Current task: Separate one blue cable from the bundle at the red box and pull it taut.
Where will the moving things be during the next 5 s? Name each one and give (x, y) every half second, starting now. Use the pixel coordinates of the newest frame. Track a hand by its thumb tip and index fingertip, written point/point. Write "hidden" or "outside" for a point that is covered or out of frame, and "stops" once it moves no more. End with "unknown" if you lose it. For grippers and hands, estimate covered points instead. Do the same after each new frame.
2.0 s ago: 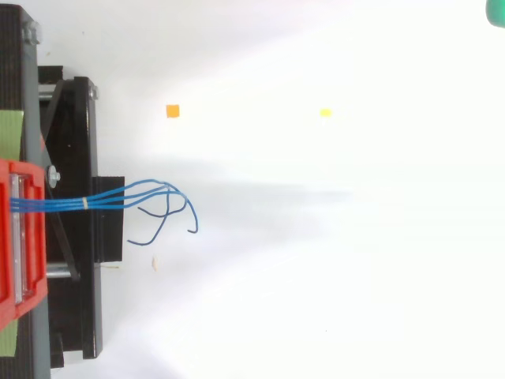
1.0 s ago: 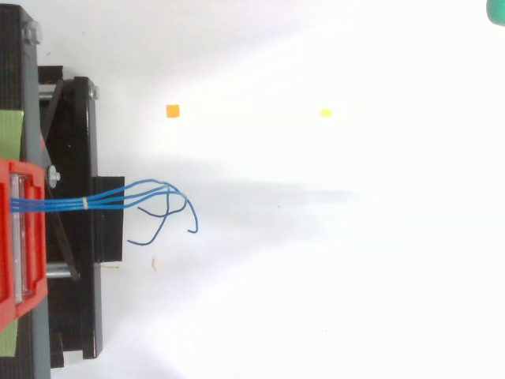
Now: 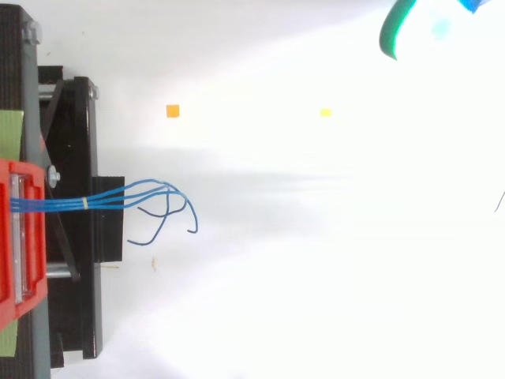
robot hand with glowing fingertips: (503, 150)/(410, 69) (484, 122)/(391, 41) (394, 136)/(314, 55) (315, 164)/(243, 87) (274, 182)/(200, 113) (233, 200)/(157, 139) (203, 206)/(129, 153) (180, 204)/(109, 159) (175, 210)/(108, 172) (175, 221)/(110, 187) (176, 238)/(107, 203)

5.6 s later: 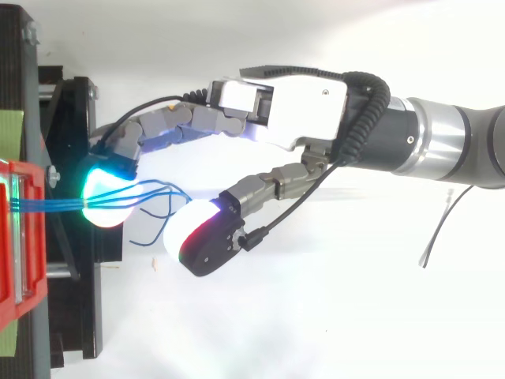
blue cable: (118, 199) (118, 199) (118, 198) (122, 200) (124, 201) (122, 198) (123, 202) (122, 211) (122, 218) (122, 220) (122, 225)
blue cable: (112, 208) (112, 208) (112, 207) (116, 209) (117, 209) (116, 206) (117, 209) (116, 218) (115, 229) (114, 247) (112, 254)
small yellowish tape strip: (84, 203) (84, 203) (84, 203) (88, 204) (91, 205) (92, 202) (92, 205) (95, 212) (97, 221) (95, 241) (93, 248)
robot hand with glowing fingertips: (177, 258)/(104, 223) (165, 257)/(104, 230) (159, 251)/(103, 226) (147, 252)/(107, 231) (140, 252)/(108, 232) (122, 240)/(96, 226) (115, 238)/(94, 229) (113, 243)/(96, 235) (114, 249)/(98, 241) (127, 256)/(103, 245) (120, 268)/(104, 249)

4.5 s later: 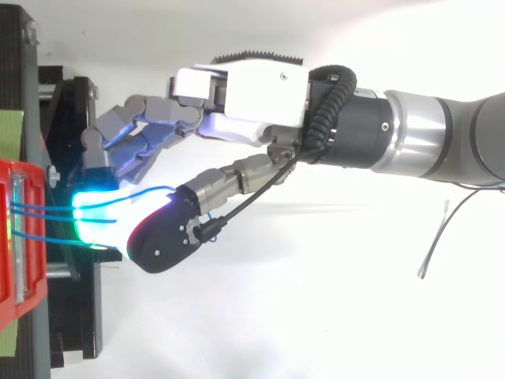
blue cable: (127, 197) (127, 197) (127, 193) (127, 192) (126, 192) (126, 193) (126, 191) (126, 191) (127, 190) (130, 189) (134, 186)
blue cable: (122, 220) (122, 225) (121, 225) (121, 227) (121, 228) (121, 227) (121, 230) (109, 244) (106, 251) (111, 254) (109, 258)
blue cable: (114, 247) (112, 254) (110, 263) (110, 264) (109, 266) (108, 269) (108, 271) stops
small yellowish tape strip: (95, 241) (93, 248) (92, 254) (92, 254) (91, 255) (90, 257) (89, 258) (89, 262) stops
robot hand with glowing fingertips: (127, 256)/(103, 245) (120, 268)/(104, 249) (126, 271)/(108, 251) (119, 256)/(111, 252) (119, 255)/(113, 250) (127, 265)/(113, 246) (120, 253)/(117, 248) (132, 278)/(118, 249) (128, 272)/(117, 251) (121, 271)/(114, 253) (128, 296)/(108, 253)

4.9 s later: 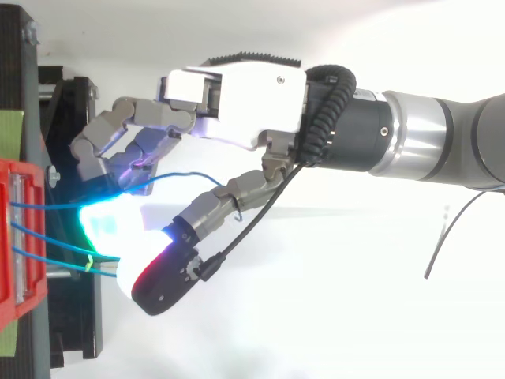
blue cable: (135, 187) (133, 182) (133, 178) (136, 174) (143, 170) (151, 166) (149, 149) (147, 133) (146, 126) (153, 146) (155, 167)
robot hand with glowing fingertips: (129, 297)/(110, 253) (125, 293)/(98, 253) (122, 292)/(95, 252) (127, 292)/(111, 253) (136, 283)/(126, 250) (144, 261)/(137, 235) (141, 208)/(137, 198) (138, 154)/(138, 162) (134, 126)/(138, 145) (131, 158)/(129, 167) (129, 186)/(126, 193)

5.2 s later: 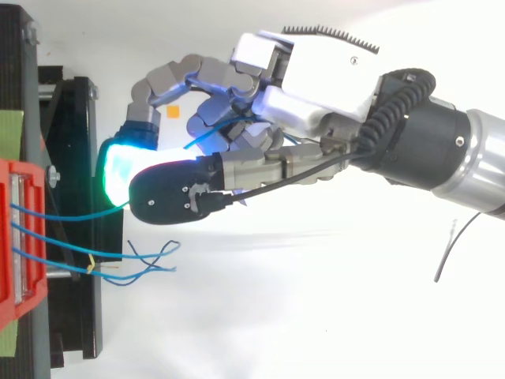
blue cable: (155, 176) (155, 191) (155, 192) (154, 192) (154, 193) (154, 195) (154, 195) (154, 196) (154, 197) (154, 198) (154, 201)
robot hand with glowing fingertips: (129, 196)/(126, 205) (143, 216)/(143, 225) (140, 221)/(144, 226) (136, 226)/(145, 227) (134, 227)/(146, 228) (132, 220)/(147, 227) (128, 209)/(146, 227) (130, 216)/(145, 228) (132, 223)/(144, 229) (134, 217)/(146, 231) (136, 251)/(149, 232)

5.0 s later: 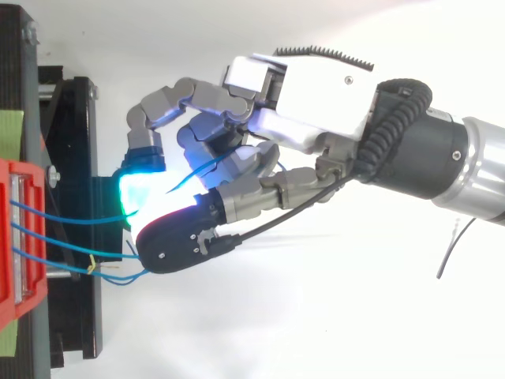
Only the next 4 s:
blue cable: (154, 201) (154, 204) (154, 207) (154, 208) (154, 208) (161, 214) (180, 210) (206, 198) (222, 190)
blue cable: (106, 274) (106, 274) (106, 274) (106, 274) (106, 274) (106, 274) (107, 279) (107, 288) (107, 293)
small yellowish tape strip: (92, 264) (92, 264) (92, 264) (92, 264) (92, 264) (92, 264) (94, 270) (94, 280) (95, 287)
robot hand with glowing fingertips: (136, 251)/(149, 232) (134, 238)/(150, 233) (129, 234)/(151, 234) (131, 242)/(149, 235) (129, 243)/(149, 235) (142, 248)/(164, 238) (186, 237)/(208, 228) (244, 214)/(265, 211) (279, 201)/(299, 200)

